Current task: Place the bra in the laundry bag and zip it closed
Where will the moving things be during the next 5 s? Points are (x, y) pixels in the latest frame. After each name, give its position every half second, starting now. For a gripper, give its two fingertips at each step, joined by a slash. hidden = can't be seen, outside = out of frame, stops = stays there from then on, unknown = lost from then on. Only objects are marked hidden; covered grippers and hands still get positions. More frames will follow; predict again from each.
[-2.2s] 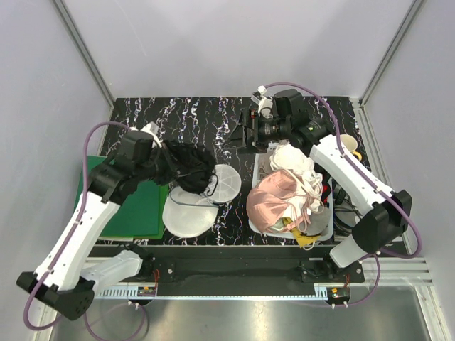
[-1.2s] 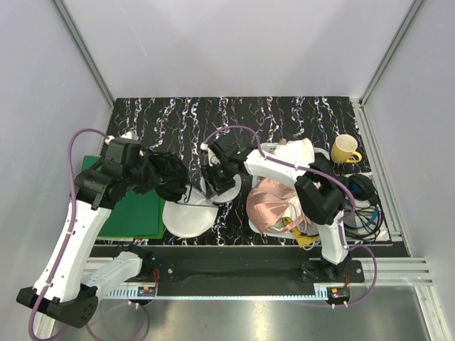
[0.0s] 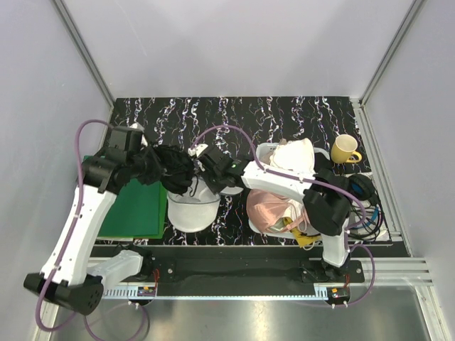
black bra: (175, 169) (186, 173) (191, 168) (194, 171) (194, 180) (195, 186) (199, 191) (204, 194) (205, 193) (203, 190) (197, 181)
white mesh laundry bag: (200, 200) (204, 196) (203, 198) (202, 200) (204, 198) (207, 194) (209, 193) (211, 193) (213, 193) (211, 191) (204, 181)
robot's left gripper: (169, 174)/(170, 173) (180, 177)/(181, 177) (184, 167)/(184, 167) (191, 183)/(192, 183) (192, 183)/(192, 183) (191, 201)/(191, 201) (204, 195)/(204, 195) (199, 201)/(209, 200) (180, 194)/(197, 191) (178, 197)/(188, 194) (178, 175)/(178, 175)
robot's right gripper: (213, 187)/(213, 187) (217, 182)/(217, 182) (213, 184)/(213, 184) (214, 182)/(214, 182) (213, 181)/(213, 181) (216, 171)/(216, 171) (217, 175)/(217, 175) (216, 173)/(216, 173) (218, 174)/(218, 174) (217, 175)/(217, 175) (223, 168)/(223, 168)

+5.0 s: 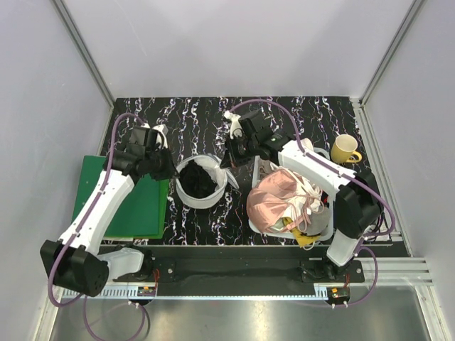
black bra: (197, 180) (193, 185) (189, 185) (187, 188) (186, 188) (188, 187) (195, 185) (198, 185) hidden hidden hidden
robot's left gripper: (178, 175)/(178, 175) (171, 182)/(171, 182) (168, 183)/(168, 183) (170, 187)/(170, 187) (171, 187)/(171, 187) (173, 186)/(173, 186) (182, 174)/(182, 174) (190, 170)/(190, 170) (194, 169)/(194, 169) (195, 171)/(195, 171) (177, 156)/(190, 158)
robot's right gripper: (222, 166)/(222, 166) (209, 169)/(223, 168) (226, 144)/(242, 146) (232, 161)/(241, 162) (230, 165)/(230, 165) (237, 149)/(237, 149) (223, 151)/(223, 151) (206, 184)/(223, 171) (218, 169)/(234, 162) (219, 180)/(228, 175) (222, 181)/(222, 181)

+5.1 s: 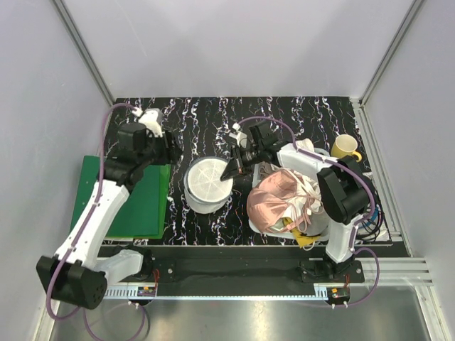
white mesh laundry bag: (208, 185) (209, 175) (210, 167) (209, 169) (211, 170) (214, 173) (220, 177) (219, 171) (216, 167) stops
robot's left gripper: (165, 150)/(181, 151) (189, 182)/(199, 182) (211, 185)/(222, 185) (212, 176)/(223, 176) (215, 172)/(215, 172) (220, 180)/(220, 180) (226, 181)/(226, 181) (202, 180)/(202, 180) (210, 183)/(210, 183) (221, 182)/(221, 182) (223, 182)/(223, 182)
robot's right gripper: (222, 179)/(222, 179) (218, 159)/(218, 159) (219, 162)/(219, 162) (219, 163)/(219, 163) (222, 164)/(222, 164) (221, 168)/(234, 177) (226, 170)/(228, 171) (232, 170)/(232, 170) (218, 150)/(230, 155) (226, 164)/(239, 173) (217, 167)/(225, 175)

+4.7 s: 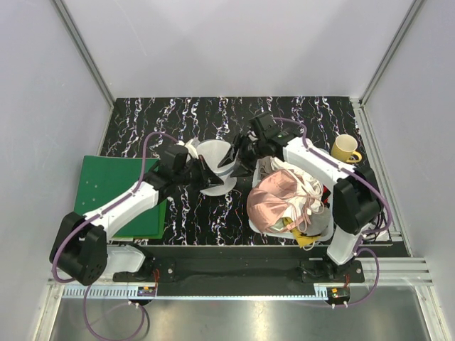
white mesh laundry bag: (215, 168) (215, 168) (211, 166) (210, 167) (215, 166) (214, 168) (211, 167) stops
robot's left gripper: (223, 182)/(223, 182) (224, 182)/(224, 182) (199, 182)/(199, 182) (209, 184)/(209, 184) (217, 182)/(217, 182) (221, 183)/(221, 183) (222, 184)/(222, 184) (199, 186)/(199, 186) (213, 186)/(213, 186) (221, 186)/(221, 186) (195, 185)/(195, 185)
robot's right gripper: (220, 166)/(231, 175) (219, 171)/(223, 174) (224, 167)/(224, 167) (216, 152)/(224, 155) (230, 161)/(249, 167) (212, 168)/(227, 179) (226, 169)/(226, 169) (224, 156)/(224, 156) (219, 157)/(238, 164) (218, 168)/(221, 169) (226, 164)/(226, 164)

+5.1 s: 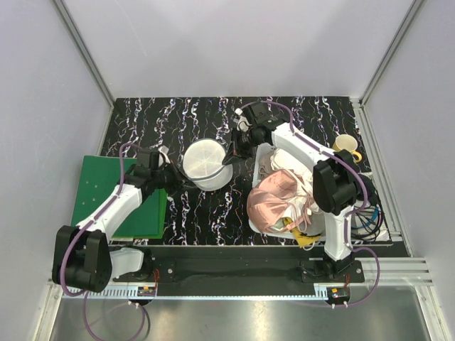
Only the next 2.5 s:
robot's left gripper: (195, 186)/(195, 186) (209, 183)/(209, 183) (212, 184)/(212, 184) (196, 181)/(200, 179) (187, 184)/(200, 183) (194, 208)/(199, 213)
robot's right gripper: (225, 163)/(225, 163) (216, 165)/(231, 174) (220, 167)/(220, 167) (226, 167)/(235, 172) (225, 189)/(249, 184) (261, 210)/(275, 207)

